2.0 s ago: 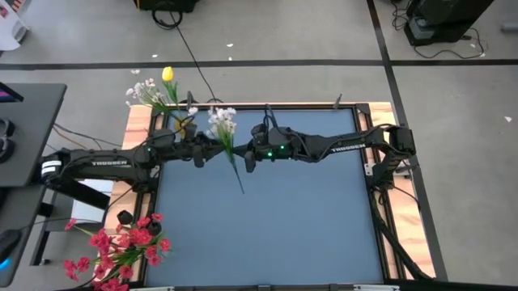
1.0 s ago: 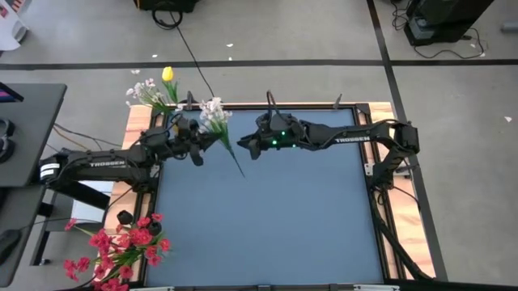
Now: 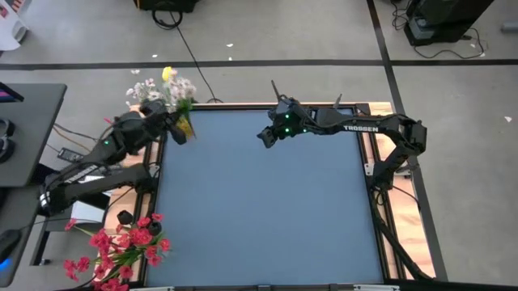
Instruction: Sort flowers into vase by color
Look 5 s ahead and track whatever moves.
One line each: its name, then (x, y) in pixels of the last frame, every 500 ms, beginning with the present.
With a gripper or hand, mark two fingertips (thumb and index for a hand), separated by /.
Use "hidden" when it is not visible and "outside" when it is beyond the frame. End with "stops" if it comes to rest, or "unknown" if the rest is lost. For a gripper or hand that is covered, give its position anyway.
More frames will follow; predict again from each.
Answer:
white flower bunch with green stem: (182, 97) (166, 86) (166, 88) (160, 95) stops
robot's left gripper: (185, 109)/(185, 109) (169, 95)/(169, 95) (168, 96)/(169, 96) (160, 103)/(170, 105) (143, 108)/(158, 112) (178, 112)/(177, 122) (227, 128)/(227, 131) (229, 142)/(229, 143) (216, 150)/(216, 150) (210, 158)/(210, 158) (206, 159)/(206, 159)
robot's right gripper: (257, 137)/(262, 134) (258, 124)/(263, 121) (259, 122)/(264, 119) (258, 123)/(264, 120) (265, 114)/(271, 110) (294, 135)/(294, 131) (329, 143)/(329, 143) (321, 133)/(321, 133) (314, 147)/(314, 147) stops

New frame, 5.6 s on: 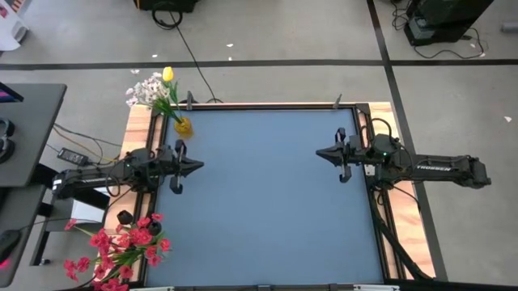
robot's right gripper: (316, 153)/(316, 152) (321, 149)/(321, 149) (320, 151)/(320, 151) (320, 150)/(320, 150) (318, 156)/(318, 156) (316, 161)/(316, 160) (316, 161)/(316, 159) (331, 152)/(330, 149) (339, 154)/(338, 151) stops

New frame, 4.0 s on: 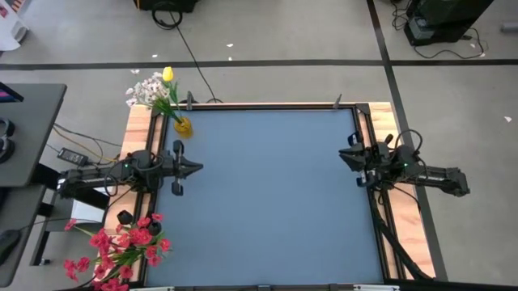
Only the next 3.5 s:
human hand: outside outside outside (0, 277)/(2, 263) (0, 260)/(4, 245) (0, 247)/(6, 231) stops

